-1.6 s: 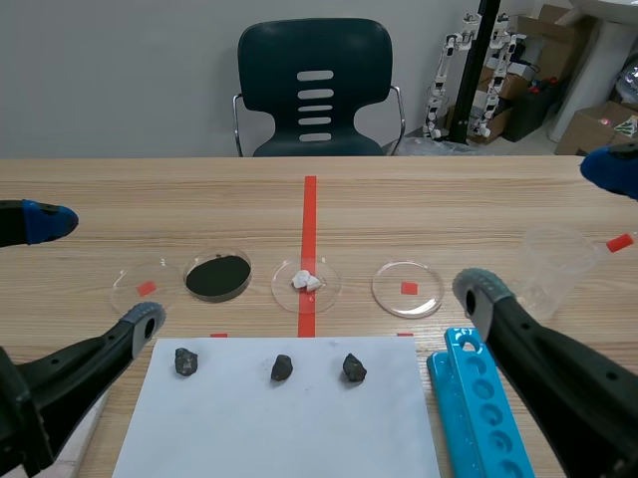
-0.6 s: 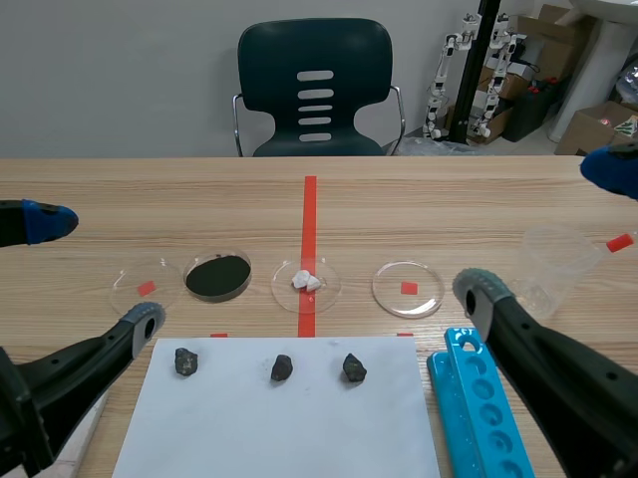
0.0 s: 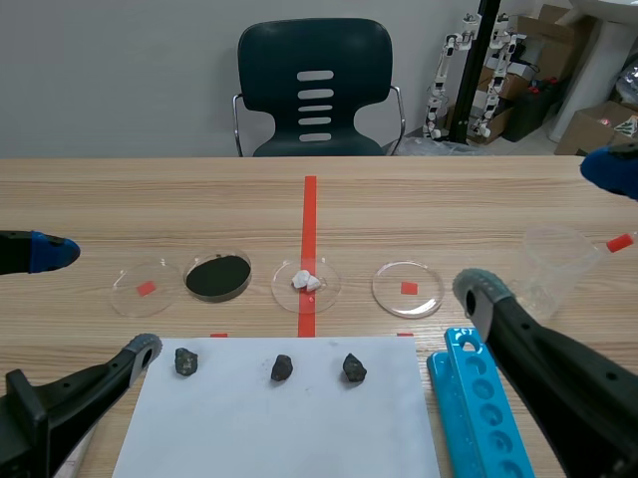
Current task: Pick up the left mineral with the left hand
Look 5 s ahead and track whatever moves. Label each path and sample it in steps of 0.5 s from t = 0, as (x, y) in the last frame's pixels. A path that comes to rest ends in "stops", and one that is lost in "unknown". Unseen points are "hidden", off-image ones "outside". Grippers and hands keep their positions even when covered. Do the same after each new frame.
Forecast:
robot's left gripper: (117, 298) (117, 295) (116, 299) (123, 292) (124, 291) (138, 315) (189, 330) (188, 337) (192, 343) (204, 345) (203, 353)

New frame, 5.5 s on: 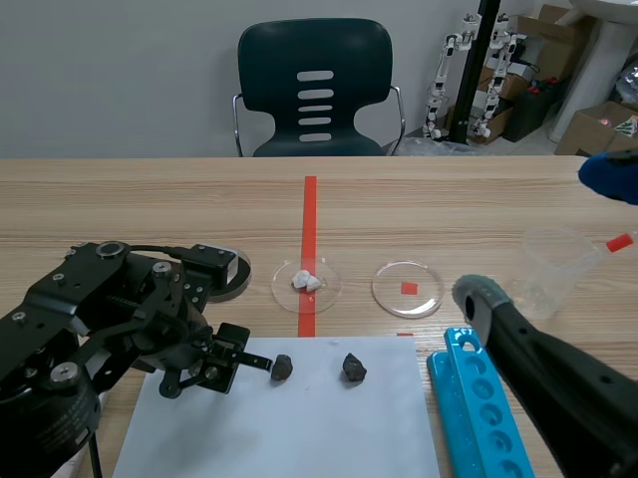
dark gray mineral: (185, 361) hidden hidden (193, 260) (195, 285) (197, 310) (199, 326) stops
robot's left gripper: (209, 354) (214, 354) (203, 285) (205, 253) (204, 267) (214, 321) (222, 326) stops

